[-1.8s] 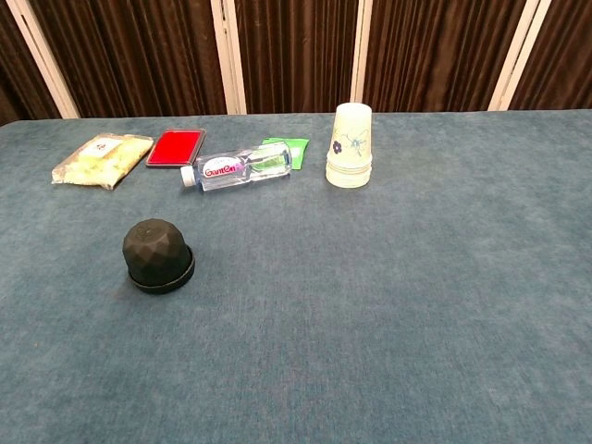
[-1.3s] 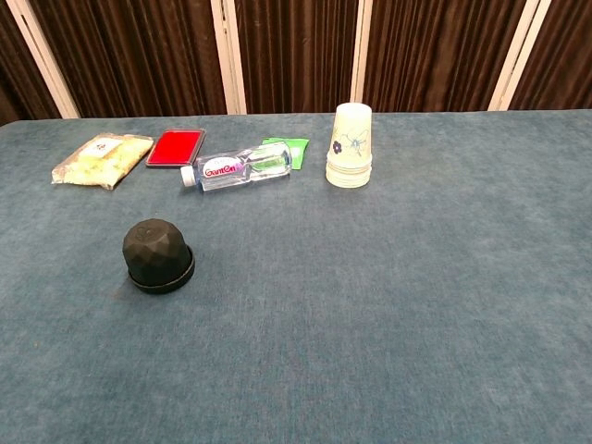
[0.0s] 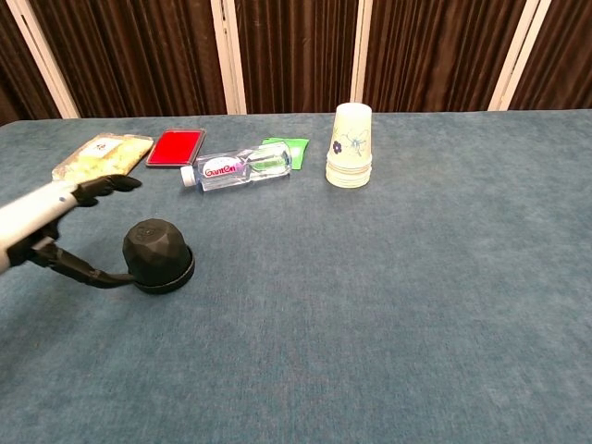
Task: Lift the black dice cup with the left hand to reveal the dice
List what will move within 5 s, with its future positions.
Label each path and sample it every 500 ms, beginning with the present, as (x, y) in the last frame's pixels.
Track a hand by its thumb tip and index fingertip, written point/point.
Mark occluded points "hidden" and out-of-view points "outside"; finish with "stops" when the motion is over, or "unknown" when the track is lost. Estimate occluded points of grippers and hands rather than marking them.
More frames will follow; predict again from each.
black dice cup: (156, 253) (156, 253) (156, 253) (156, 253) (154, 247) (153, 247) (159, 235) (168, 192) (150, 147) (145, 144) (163, 179)
black round dice tray: (162, 267) (162, 267) (162, 267) (162, 267) (158, 261) (158, 261) (165, 250) (175, 209) (157, 155) (154, 153) (179, 200)
left hand: (134, 278)/(141, 184) (146, 293)/(154, 203) (153, 293)/(160, 203) (162, 293)/(169, 209) (160, 285)/(167, 210) (160, 287)/(168, 214) (166, 275)/(171, 203) (172, 239)/(184, 157) (145, 192)/(182, 111) (138, 191)/(175, 107) (162, 223)/(166, 143)

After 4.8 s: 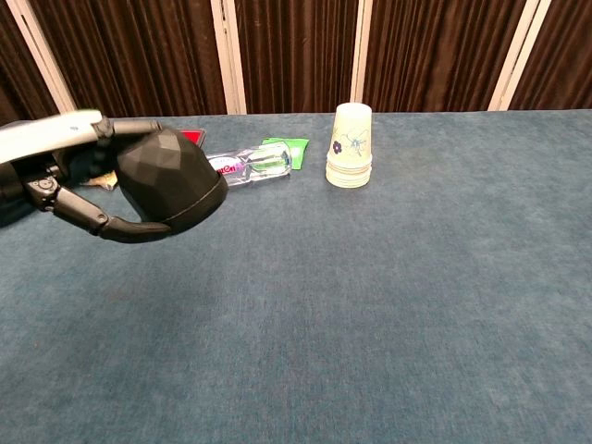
black dice cup: (168, 175) (155, 184) (115, 128) (133, 147) (125, 120) (124, 154) (131, 176) (131, 202) (96, 161) (125, 194) (137, 207)
black round dice tray: (182, 194) (174, 208) (120, 130) (142, 165) (154, 147) (136, 174) (145, 197) (149, 227) (102, 169) (131, 207) (142, 220)
left hand: (170, 229)/(178, 133) (151, 215)/(148, 157) (106, 172)/(151, 94) (130, 203)/(171, 118) (130, 166)/(125, 102) (124, 211)/(159, 125) (132, 228)/(154, 145) (128, 246)/(130, 174) (95, 206)/(127, 130) (125, 239)/(150, 166) (139, 248)/(155, 179)

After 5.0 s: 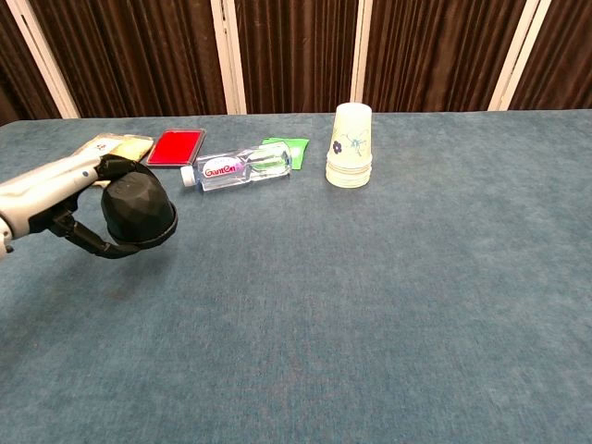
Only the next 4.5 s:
black dice cup: (137, 207) (159, 232) (171, 237) (168, 245) (168, 245) (170, 245) (184, 241) (221, 235) (267, 251) (278, 253)
black round dice tray: (142, 220) (163, 246) (176, 253) (173, 260) (173, 260) (174, 260) (181, 262) stops
left hand: (139, 248)/(155, 179) (161, 270)/(175, 205) (172, 276)/(186, 209) (171, 276)/(195, 194) (166, 274)/(192, 191) (169, 260)/(192, 186) (183, 252)/(204, 182) (217, 249)/(238, 170) (245, 274)/(270, 171) (167, 238)/(191, 106)

